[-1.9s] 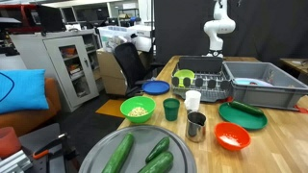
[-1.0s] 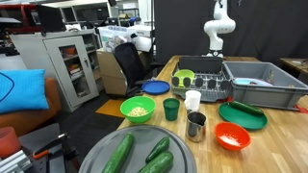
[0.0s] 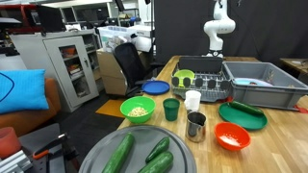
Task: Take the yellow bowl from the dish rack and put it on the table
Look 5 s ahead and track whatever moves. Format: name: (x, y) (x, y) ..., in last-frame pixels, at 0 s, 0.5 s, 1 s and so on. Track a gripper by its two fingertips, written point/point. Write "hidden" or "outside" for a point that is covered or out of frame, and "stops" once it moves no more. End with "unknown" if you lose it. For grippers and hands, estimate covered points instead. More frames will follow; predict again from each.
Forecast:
gripper: (149, 2)/(124, 9) (166, 14)/(145, 21) (172, 29)/(153, 33) (171, 28)/(152, 33) (177, 39)/(159, 43) (184, 55)/(168, 58) (185, 57)/(168, 59) (190, 60)/(173, 62) (201, 71)/(185, 72) (199, 75)/(184, 75) (198, 78)/(188, 77)

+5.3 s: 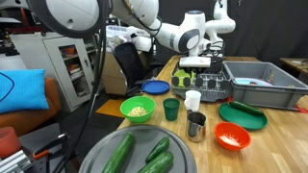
yellow bowl: (184, 78) (187, 71) (189, 64) (182, 54) (164, 57) (153, 70) (146, 80) (145, 87) (148, 92) (151, 96) (152, 97)
gripper: (197, 78)/(191, 78) (198, 75)/(197, 75) (200, 64)/(200, 64) (193, 52)/(193, 52) (176, 54)/(175, 54) (157, 80)/(157, 79) (157, 81)/(156, 81) (156, 89)/(156, 89) (158, 94)/(158, 94) (162, 97)/(160, 96) (170, 94)/(159, 90)

